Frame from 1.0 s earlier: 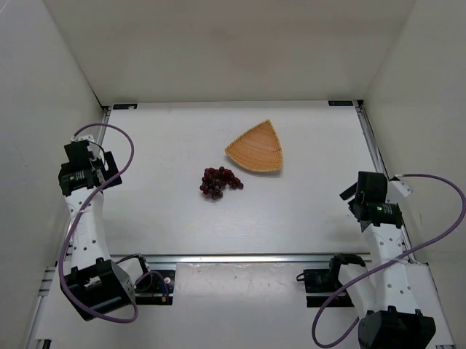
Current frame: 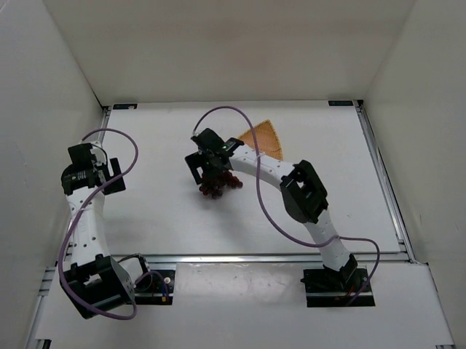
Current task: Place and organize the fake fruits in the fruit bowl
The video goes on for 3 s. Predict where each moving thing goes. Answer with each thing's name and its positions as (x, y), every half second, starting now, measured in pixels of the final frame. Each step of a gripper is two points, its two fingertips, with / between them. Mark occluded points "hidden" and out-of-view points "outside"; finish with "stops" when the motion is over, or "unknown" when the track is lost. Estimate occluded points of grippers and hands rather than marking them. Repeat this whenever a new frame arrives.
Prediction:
bunch of dark red grapes: (220, 182) (222, 188) (252, 147) (259, 141) (256, 147) stops
left gripper: (114, 159)/(99, 161) (155, 150)/(140, 148) (181, 164)/(167, 158) (178, 174)/(164, 168) (155, 182)/(141, 181) (144, 186)/(129, 186) (138, 188)/(124, 188)
right gripper: (199, 183)/(221, 177) (213, 184)/(222, 182) (247, 143)/(253, 144) (258, 128)/(278, 133) (318, 156)/(337, 168) (317, 185)/(337, 202) (316, 201)/(337, 220)

